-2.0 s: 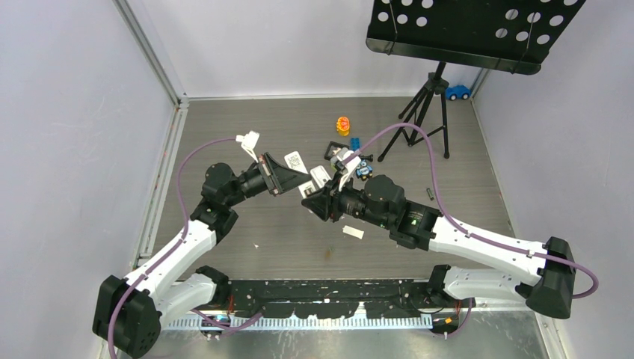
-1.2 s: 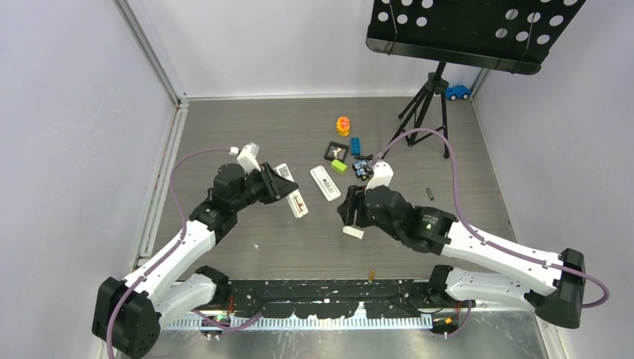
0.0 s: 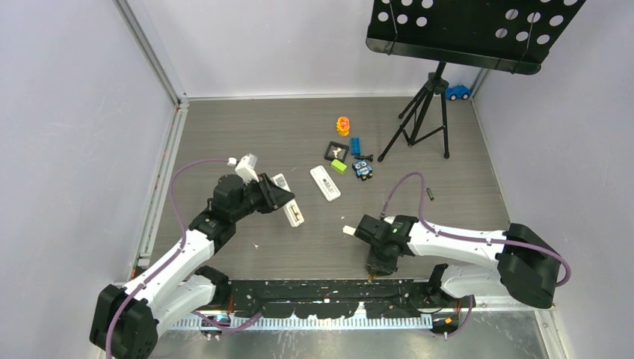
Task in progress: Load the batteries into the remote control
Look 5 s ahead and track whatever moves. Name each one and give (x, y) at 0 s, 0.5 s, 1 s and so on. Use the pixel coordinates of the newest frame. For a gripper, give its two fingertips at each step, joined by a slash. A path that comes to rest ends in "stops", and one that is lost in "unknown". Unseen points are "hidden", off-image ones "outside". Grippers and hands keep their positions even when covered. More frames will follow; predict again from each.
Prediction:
orange battery: (371, 275) (367, 269) (370, 240) (375, 218) (370, 203) (367, 196) hidden hidden hidden hidden hidden
robot's right gripper: (371, 272)/(377, 274) (369, 262)/(370, 262) (377, 234)/(378, 236) (381, 214)/(385, 224) (373, 186)/(391, 192) (364, 193)/(374, 181) (364, 197)/(369, 186) (363, 187)/(369, 176) (360, 183)/(365, 174) (358, 185)/(365, 174) (361, 182)/(363, 179)

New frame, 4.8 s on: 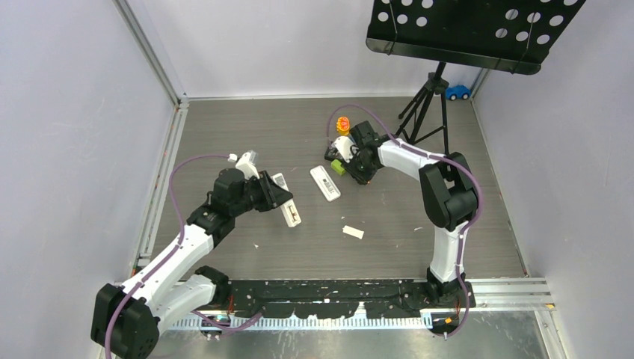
white remote control with open battery compartment: (285, 199) (285, 199) (287, 199) (292, 194) (299, 181) (303, 176) (303, 175) (303, 175) (303, 174) (304, 172) (302, 164)
robot's left gripper: (287, 195)/(290, 194) (287, 195)/(291, 194) (288, 195)/(292, 194) (290, 192)/(294, 191) (302, 175)/(305, 174) (307, 170)/(308, 170) (308, 168)/(309, 167) (308, 168)/(309, 167) (308, 168)/(309, 167) (308, 166)/(309, 164) (307, 156)/(308, 155)
robot's right gripper: (360, 183)/(363, 178) (362, 187)/(366, 181) (361, 184)/(364, 180) (363, 184)/(363, 183) (321, 165)/(322, 165) (307, 177)/(307, 176) (308, 181)/(308, 181) (309, 183)/(311, 182) (309, 186)/(315, 180) (326, 175)/(343, 176) (319, 168)/(328, 182)

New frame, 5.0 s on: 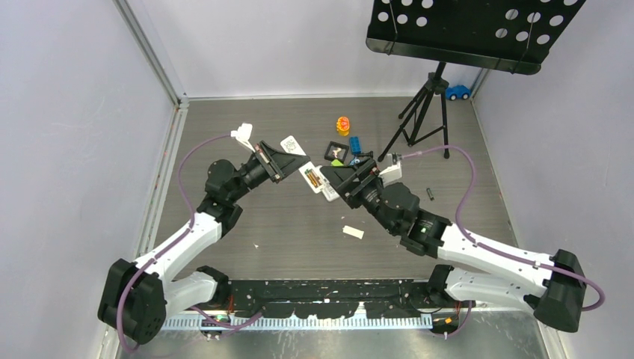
white remote control with open battery compartment: (302, 165) (302, 160) (302, 159) (302, 158) (303, 156) (301, 163) (298, 177) (298, 186) stops
orange battery: (311, 179) (312, 176) (312, 175) (313, 174) (314, 171) (310, 178) (305, 193) (303, 202) stops
dark green battery: (430, 193) (430, 193) (430, 193) (430, 193) (430, 193) hidden (430, 193) (430, 193) (430, 195) (429, 197) (417, 193)
robot's left gripper: (307, 158)/(308, 156) (308, 154)/(309, 153) (308, 153)/(309, 152) (309, 153)/(310, 152) (308, 147)/(308, 145) (308, 154)/(309, 153) (299, 173)/(301, 172) (301, 181)/(304, 181) stops
robot's right gripper: (322, 168)/(331, 181) (311, 163)/(318, 176) (307, 162)/(313, 172) (305, 162)/(311, 172) (306, 159)/(308, 164) (329, 152)/(338, 163) (407, 164)/(425, 177) (425, 184)/(440, 192) (428, 189)/(436, 193) (425, 191)/(436, 197) (427, 195)/(428, 195)

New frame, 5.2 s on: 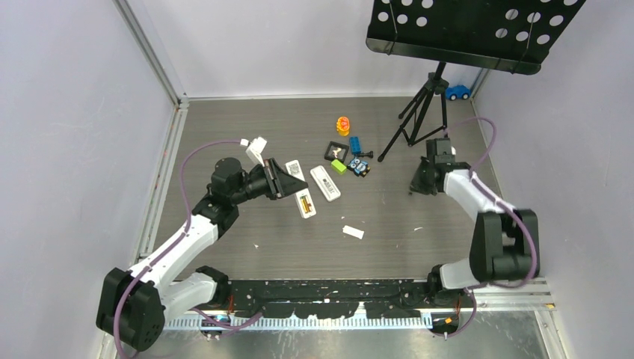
orange battery: (304, 205) (307, 203) (309, 203) (309, 205) (310, 203) (312, 201) (313, 202) (313, 203) (313, 203) (313, 202) (313, 194)
dark green battery: (411, 190) (359, 185) (344, 206) (330, 210) (319, 189) (316, 199) (316, 201) (316, 202) (316, 202) (316, 201) (316, 193)
robot's right gripper: (412, 188)/(413, 189) (359, 177)/(360, 177) (340, 199)/(341, 198) (328, 209)/(328, 208) (320, 186)/(321, 186) (316, 200)/(317, 200) (317, 198)/(318, 198) (317, 203)/(318, 203) (315, 201)/(320, 200) (317, 198)/(326, 196) (325, 182)/(342, 186)

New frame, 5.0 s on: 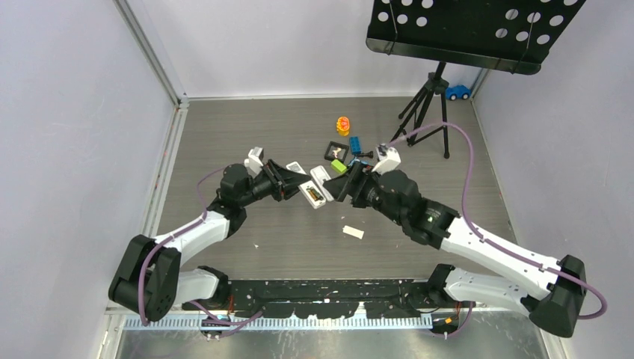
white remote control with open battery compartment: (306, 185) (305, 180) (304, 173) (303, 169) (302, 169) (299, 173) (296, 182) (294, 191) (293, 193) (302, 214) (308, 221)
orange battery: (313, 194) (312, 188) (312, 182) (311, 178) (310, 178) (307, 186) (304, 195) hidden hidden hidden hidden
dark green battery: (316, 193) (315, 186) (314, 180) (313, 176) (312, 176) (309, 184) (307, 193) hidden hidden hidden hidden
robot's left gripper: (309, 181)/(309, 177) (307, 174)/(306, 170) (308, 170)/(307, 165) (308, 164)/(307, 160) (308, 164)/(307, 160) (304, 169)/(305, 166) (295, 173)/(297, 172) (297, 187)/(299, 185) (296, 188)/(299, 186) (258, 200)/(276, 185) (248, 212)/(268, 196)
robot's right gripper: (325, 184)/(343, 187) (319, 170)/(328, 180) (318, 171)/(324, 182) (316, 173)/(319, 179) (316, 174)/(318, 178) (314, 184)/(323, 190) (328, 196)/(344, 198) (302, 217)/(320, 208) (300, 213)/(308, 206) (316, 230)/(322, 222) (320, 238)/(326, 228)

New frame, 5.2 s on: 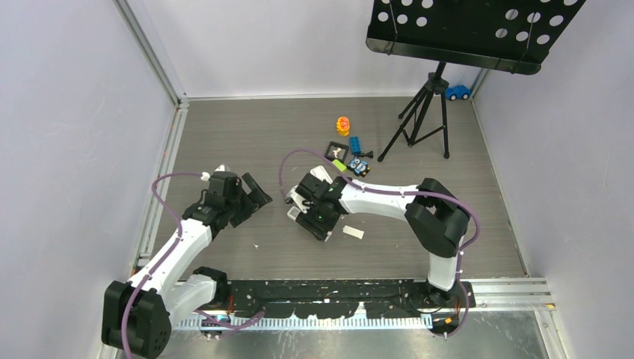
small white battery cover: (353, 232) (353, 232) (353, 232) (354, 231) (352, 229) (346, 225) (332, 227) (327, 228) (324, 223) (323, 212) (323, 196)
robot's left gripper: (250, 214)/(269, 198) (257, 211)/(275, 198) (270, 202)/(285, 191) (281, 198)/(293, 189) (288, 203)/(298, 194) (303, 214)/(313, 206) (314, 218)/(323, 211) (319, 219)/(324, 216) (323, 219)/(323, 219) (321, 205)/(321, 204) (318, 189)/(318, 188)
robot's right gripper: (319, 239)/(327, 226) (332, 242)/(344, 222) (348, 233)/(361, 219) (350, 235)/(358, 227) (352, 233)/(357, 228) (344, 225)/(349, 221) (329, 227)/(334, 222) (325, 230)/(330, 225) (319, 229)/(329, 219) (325, 206)/(341, 207) (327, 191)/(330, 197)

